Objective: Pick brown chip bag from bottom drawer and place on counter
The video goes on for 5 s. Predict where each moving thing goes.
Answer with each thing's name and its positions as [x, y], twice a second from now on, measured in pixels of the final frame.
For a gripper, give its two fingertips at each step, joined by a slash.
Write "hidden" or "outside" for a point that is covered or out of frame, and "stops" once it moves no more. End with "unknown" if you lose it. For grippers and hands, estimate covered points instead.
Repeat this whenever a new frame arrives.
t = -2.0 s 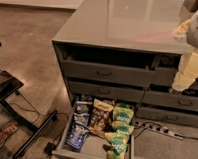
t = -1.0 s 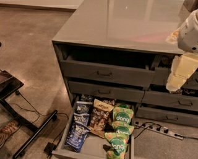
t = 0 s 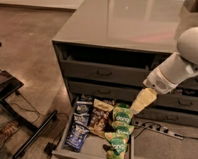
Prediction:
robot gripper: [132, 112]/[144, 83] [130, 113]/[143, 87] [120, 118]/[135, 100] [112, 121]/[127, 108] [112, 119]/[127, 106] [109, 118]/[124, 107] [105, 116]/[120, 110] [105, 112]/[119, 109] [106, 110]/[119, 108] [107, 107]/[119, 108] [105, 105]/[117, 107]

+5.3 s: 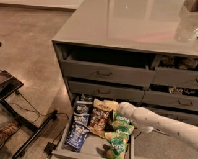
robot gripper: [104, 103]/[115, 107] [105, 102]/[116, 106] [104, 102]/[116, 106] [101, 108]/[118, 108] [97, 112]/[118, 108] [96, 112]/[116, 109] [94, 113]/[114, 110] [95, 114]/[114, 110] [96, 114]/[115, 110] stops

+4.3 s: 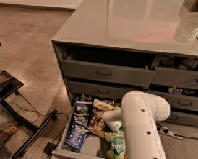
brown chip bag: [100, 118] [100, 118] [100, 118] [100, 118] [99, 117] [99, 117] [98, 117] [99, 117] [102, 113] [105, 111] [106, 113]
robot gripper: [97, 114]/[115, 110] [98, 114]/[114, 111] [97, 114]/[113, 111] [97, 114]/[110, 111] [99, 114]/[108, 111] [100, 113]/[106, 111] [101, 113]/[105, 111] [102, 113]/[106, 111] [104, 112]/[108, 110] [106, 112]/[110, 110] [109, 114]/[113, 112]

